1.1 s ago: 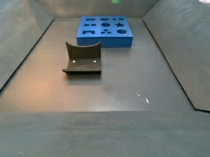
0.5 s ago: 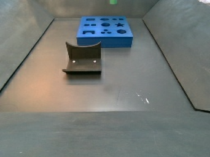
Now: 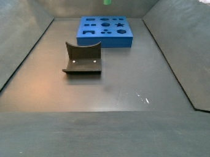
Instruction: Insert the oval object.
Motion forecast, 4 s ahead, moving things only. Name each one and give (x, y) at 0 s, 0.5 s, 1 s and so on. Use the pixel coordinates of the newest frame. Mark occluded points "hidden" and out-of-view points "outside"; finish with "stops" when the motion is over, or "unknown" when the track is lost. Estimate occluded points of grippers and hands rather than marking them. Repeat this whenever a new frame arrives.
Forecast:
green oval peg: (107, 2) (108, 3) (108, 5) (106, 6) (103, 7) (104, 8) (106, 9) (106, 11) (107, 14)

